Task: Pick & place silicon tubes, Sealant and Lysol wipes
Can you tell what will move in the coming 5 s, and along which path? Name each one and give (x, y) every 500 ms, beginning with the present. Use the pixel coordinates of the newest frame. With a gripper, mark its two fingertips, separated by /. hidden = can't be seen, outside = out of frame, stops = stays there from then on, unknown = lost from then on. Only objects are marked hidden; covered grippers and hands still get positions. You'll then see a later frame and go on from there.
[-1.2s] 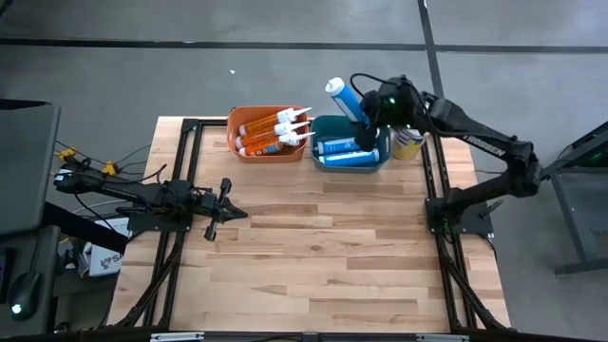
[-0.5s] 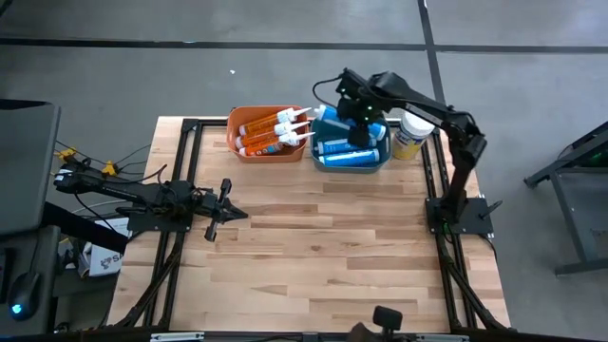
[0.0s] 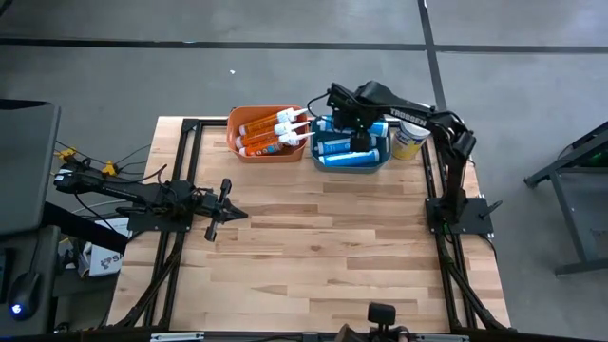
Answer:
blue sealant tube: (352, 126) (351, 131) (349, 136) stops
robot's right gripper: (361, 135)/(362, 122) (366, 143)/(366, 131) (358, 149)/(357, 138) (354, 150)/(354, 138) (355, 152)/(355, 137) (354, 153)/(356, 138) (353, 148)/(356, 141) (356, 146)/(356, 146) stops

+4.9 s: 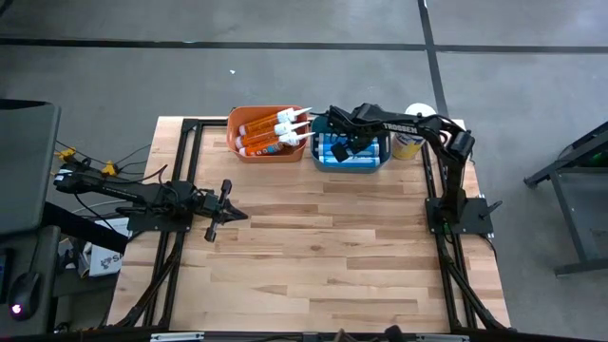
robot's left gripper: (247, 218)/(247, 218) (247, 218)/(247, 218) (248, 218)/(248, 218) (249, 210)/(249, 210) (249, 199)/(249, 199) (250, 195)/(250, 195) (248, 196)/(248, 196) (240, 194)/(240, 194) stops
robot's right gripper: (357, 150)/(357, 150) (358, 143)/(358, 143) (356, 165)/(356, 165) (379, 177)/(379, 177) (384, 180)/(384, 180) stops

